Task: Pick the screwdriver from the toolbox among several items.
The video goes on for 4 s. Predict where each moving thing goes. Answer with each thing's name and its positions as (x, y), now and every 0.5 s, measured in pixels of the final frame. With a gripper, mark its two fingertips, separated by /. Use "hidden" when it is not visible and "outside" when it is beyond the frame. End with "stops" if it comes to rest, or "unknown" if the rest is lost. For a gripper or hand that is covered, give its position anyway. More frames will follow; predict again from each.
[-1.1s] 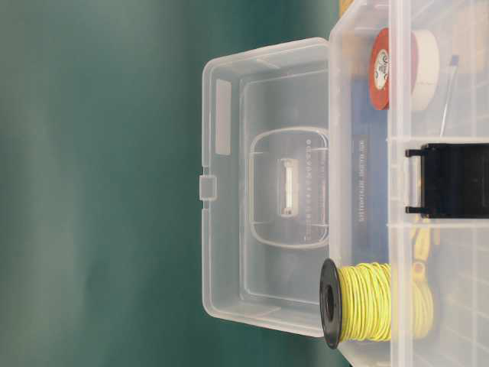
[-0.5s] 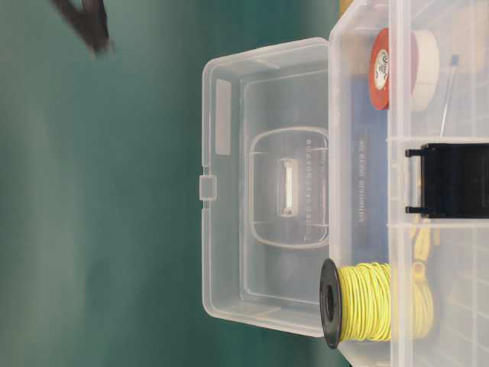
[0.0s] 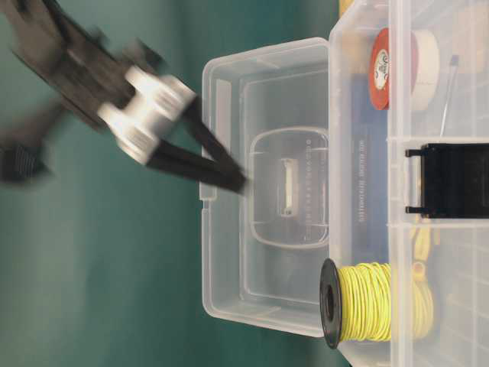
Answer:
yellow and black screwdriver: (432, 180) (432, 180) (429, 180) (321, 156) (291, 141) hidden hidden hidden hidden
black robot gripper: (241, 191)/(247, 180) (393, 218)/(384, 204) (426, 211)/(419, 204) (328, 191)/(329, 181) (303, 174)/(304, 162) outside outside (269, 153)/(280, 150) outside

